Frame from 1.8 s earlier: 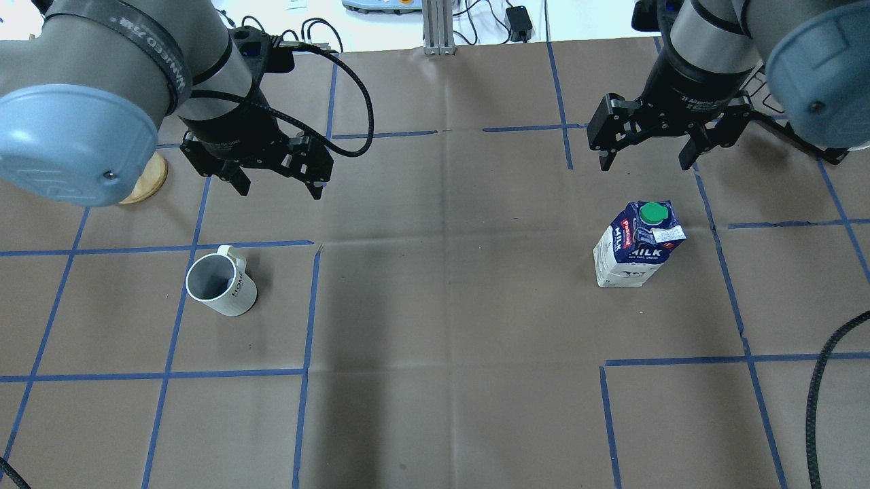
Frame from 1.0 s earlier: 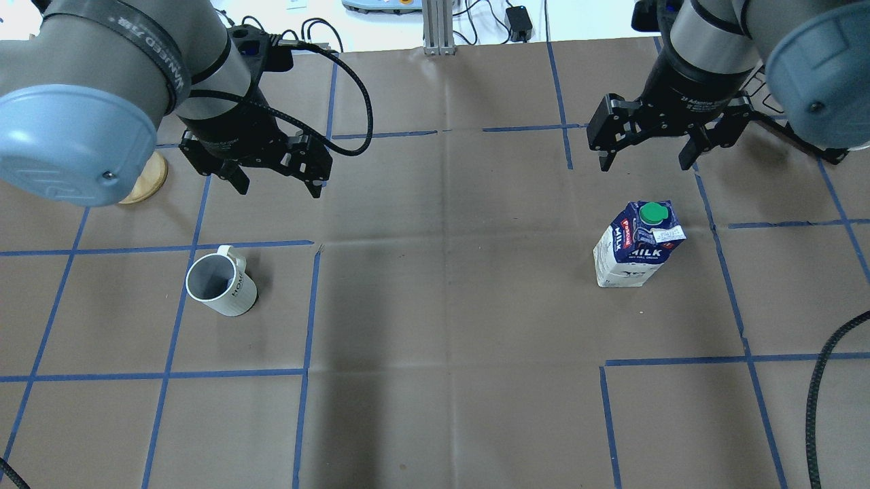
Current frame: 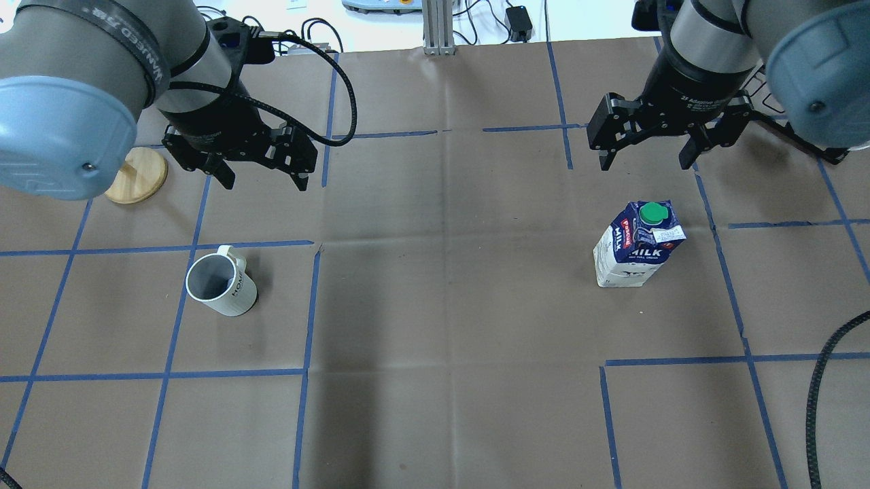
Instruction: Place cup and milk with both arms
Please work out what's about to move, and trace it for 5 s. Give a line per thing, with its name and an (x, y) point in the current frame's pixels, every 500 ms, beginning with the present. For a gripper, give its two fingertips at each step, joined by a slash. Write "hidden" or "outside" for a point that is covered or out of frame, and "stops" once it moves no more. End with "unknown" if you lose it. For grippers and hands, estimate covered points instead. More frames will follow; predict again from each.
white mug: (222, 281) (222, 281) (222, 281) (222, 281) (222, 281) (222, 281) (222, 281) (222, 281) (228, 268) (242, 242) (256, 215)
robot's left gripper: (235, 183)/(302, 184) (225, 184)/(294, 185) (181, 216)/(245, 219) (156, 255)/(213, 258) (147, 282)/(201, 283) (155, 284)/(206, 284) (157, 279)/(206, 278) (172, 283)/(206, 283) (186, 286)/(203, 285) (193, 280)/(195, 280) (212, 226)/(214, 226)

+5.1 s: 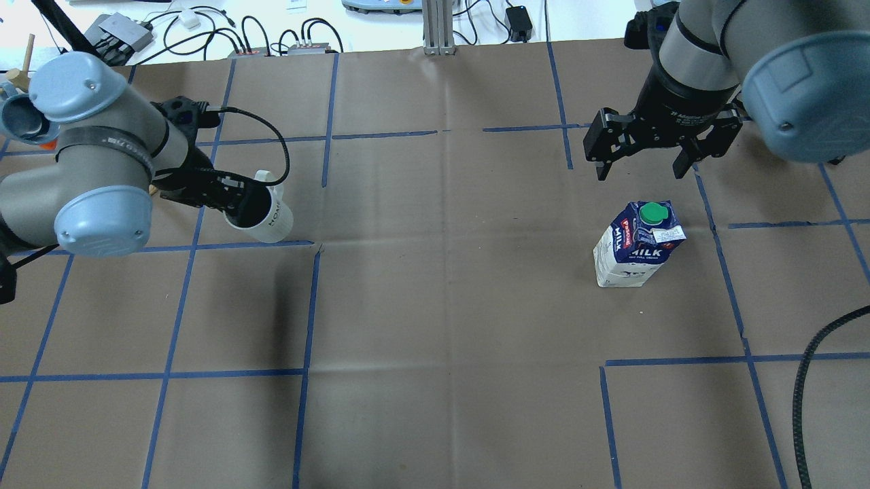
white mug: (260, 208) (325, 177) (386, 150) (410, 144) (411, 146) stops
robot's left gripper: (231, 210)/(233, 210) (314, 171)/(316, 171) (367, 146)/(368, 145) (390, 143)/(392, 143) (392, 148)/(394, 148) (381, 150)/(405, 150) (362, 136)/(409, 134) (330, 125)/(384, 123) (277, 145)/(339, 143) (234, 168)/(301, 171) (225, 179)/(291, 182)
robot's right gripper: (604, 173)/(674, 171) (604, 173)/(674, 171) (604, 173)/(674, 171) (603, 173)/(674, 171) (603, 172)/(673, 171) (604, 172)/(674, 171) (633, 172)/(703, 169) (653, 190)/(723, 188) (644, 198)/(710, 197) (632, 219)/(694, 218) (625, 238)/(684, 236)

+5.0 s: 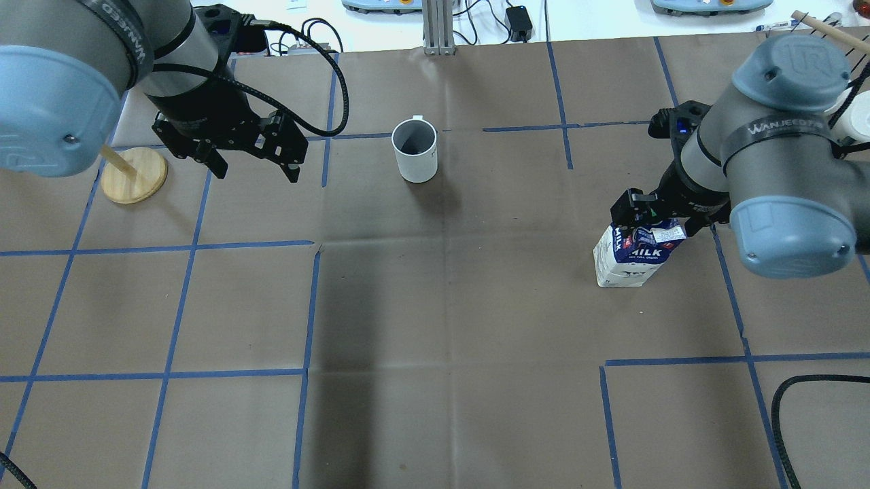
blue and white milk carton: (636, 244) (636, 244) (637, 236) (637, 227) (644, 208) (638, 160) (560, 120) (498, 117) (483, 128) (468, 139) (461, 144)
robot's left gripper: (225, 179)/(291, 182) (228, 187)/(292, 189) (223, 189)/(288, 192) (200, 195)/(265, 195) (184, 198)/(251, 199) stops
robot's right gripper: (625, 238)/(684, 236) (623, 241)/(682, 240) (632, 241)/(669, 240) (638, 236)/(664, 236) (648, 199)/(676, 199) (644, 142)/(674, 140) (539, 93)/(566, 89) (480, 102)/(505, 99) (457, 119)/(481, 117) (447, 123)/(473, 122) (442, 105)/(494, 104)

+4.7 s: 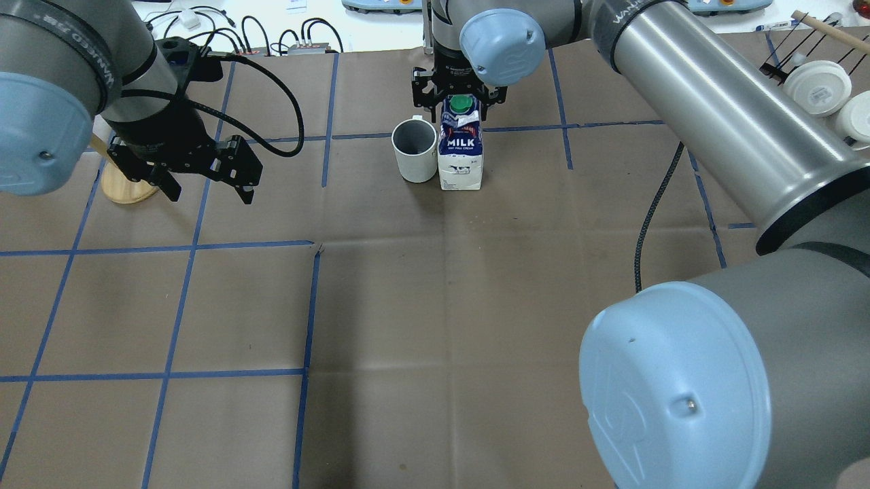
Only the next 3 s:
robot's right gripper: (442, 117)/(481, 115) (450, 97)/(502, 96) (463, 89)/(519, 88) (508, 101)/(571, 96) (584, 157)/(654, 155) (598, 183)/(671, 183) (607, 181)/(681, 180)

